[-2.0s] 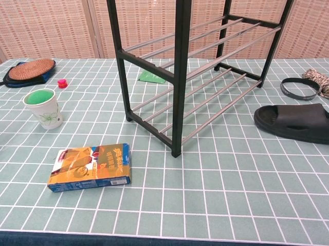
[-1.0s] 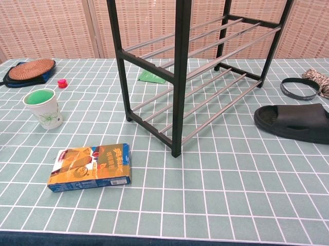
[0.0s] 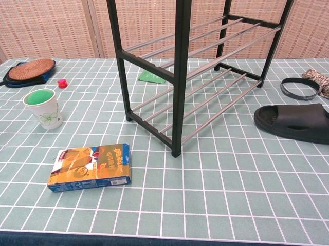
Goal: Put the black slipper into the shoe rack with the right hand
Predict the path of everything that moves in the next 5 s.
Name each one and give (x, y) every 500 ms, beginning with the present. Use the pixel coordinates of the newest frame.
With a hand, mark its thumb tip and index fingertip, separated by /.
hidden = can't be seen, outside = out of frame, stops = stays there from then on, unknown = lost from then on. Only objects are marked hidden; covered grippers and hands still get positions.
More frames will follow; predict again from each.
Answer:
black slipper: (307, 124) (307, 124) (307, 124) (307, 124) (308, 125) (308, 127) (316, 109) (314, 93) (297, 85) (279, 78) (262, 74)
right robot hand: outside outside outside outside outside outside outside outside (317, 105)/(317, 82) (298, 96)/(300, 75) (278, 91)/(281, 72)

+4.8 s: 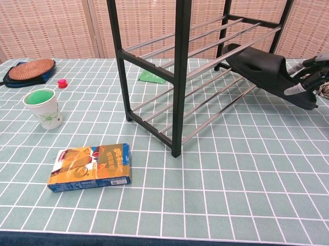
black slipper: (268, 75) (253, 72) (243, 71) (237, 73) (232, 73) (227, 80) (226, 82) stops
right robot hand: (285, 93)/(287, 73) (268, 89)/(271, 71) (258, 87)/(262, 70) (251, 88)/(255, 72) (247, 87)/(249, 71) (249, 84)/(249, 64) (249, 87)/(251, 60) (265, 89)/(265, 57) (269, 93)/(269, 65) (259, 101)/(257, 73) (254, 105)/(251, 74)

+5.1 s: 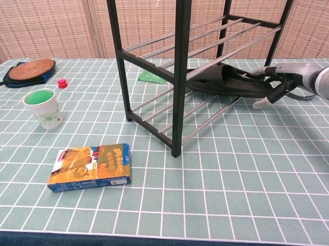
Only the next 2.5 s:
black slipper: (223, 82) (218, 83) stops
right robot hand: (253, 106)/(250, 74) (247, 111)/(241, 77) (248, 111)/(244, 75) (287, 102)/(281, 58) outside outside

